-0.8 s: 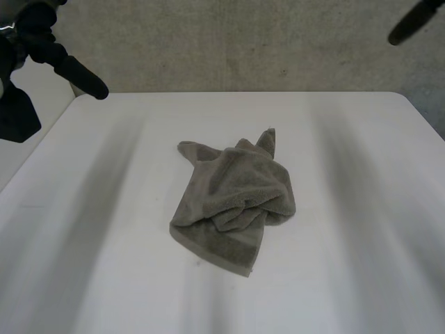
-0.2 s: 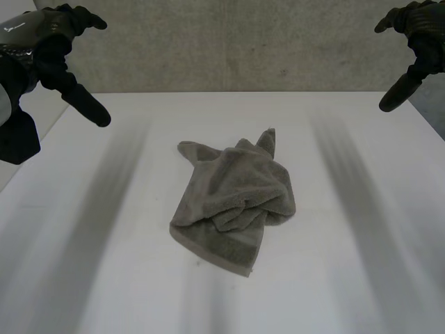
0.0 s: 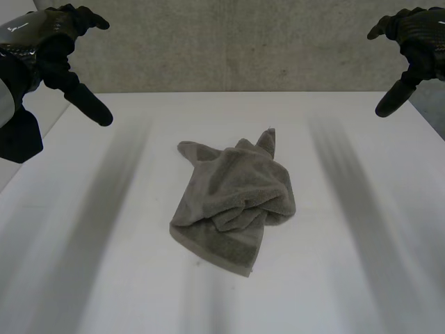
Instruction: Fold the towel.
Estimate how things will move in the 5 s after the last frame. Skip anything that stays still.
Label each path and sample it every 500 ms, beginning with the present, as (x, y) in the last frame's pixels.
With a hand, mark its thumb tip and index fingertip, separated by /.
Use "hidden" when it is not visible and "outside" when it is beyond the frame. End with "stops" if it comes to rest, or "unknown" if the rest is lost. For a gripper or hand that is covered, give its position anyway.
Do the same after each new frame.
gray towel: (234, 198) (234, 198) (230, 205) (213, 193) (201, 162) (212, 167) (221, 170) (221, 170) (221, 170) (219, 160) (229, 156)
left robot hand: (108, 122)/(108, 26) (172, 167)/(178, 97) (200, 209)/(209, 167) (163, 189)/(175, 168) (128, 136)/(141, 118) (119, 166)/(130, 149) (110, 190)/(121, 174) (107, 189)/(116, 172) (104, 188)/(114, 171) (103, 178)/(113, 161) (94, 141)/(102, 122)
right robot hand: (380, 113)/(369, 38) (360, 166)/(334, 106) (329, 188)/(295, 137) (284, 135)/(258, 98) (271, 104)/(256, 78) (300, 166)/(283, 123) (324, 215)/(305, 161) (322, 213)/(307, 171) (317, 203)/(307, 173) (325, 158)/(316, 140) (372, 90)/(359, 77)

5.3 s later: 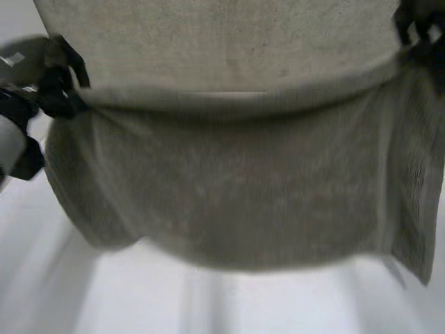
gray towel: (249, 170) (219, 45) (217, 170) (221, 180) (221, 180) (221, 180) (221, 180) (221, 173) (234, 154) (253, 186) (240, 176)
left robot hand: (81, 109)/(86, 87) (85, 1)/(92, 0) (116, 202)/(124, 189) (105, 222)/(121, 161) (112, 206)/(134, 160) (117, 194)/(143, 161) (114, 198)/(139, 168) (101, 181)/(115, 159) (68, 131)/(68, 110) (95, 134)/(99, 113) (100, 166)/(103, 148)
right robot hand: (416, 58)/(405, 43) outside (325, 205)/(304, 186) (343, 232)/(323, 211) (344, 232)/(324, 212) (345, 234)/(325, 213) (344, 235)/(324, 214) (356, 217)/(335, 197) (399, 140)/(381, 123) (395, 118)/(378, 107) (377, 159)/(358, 147)

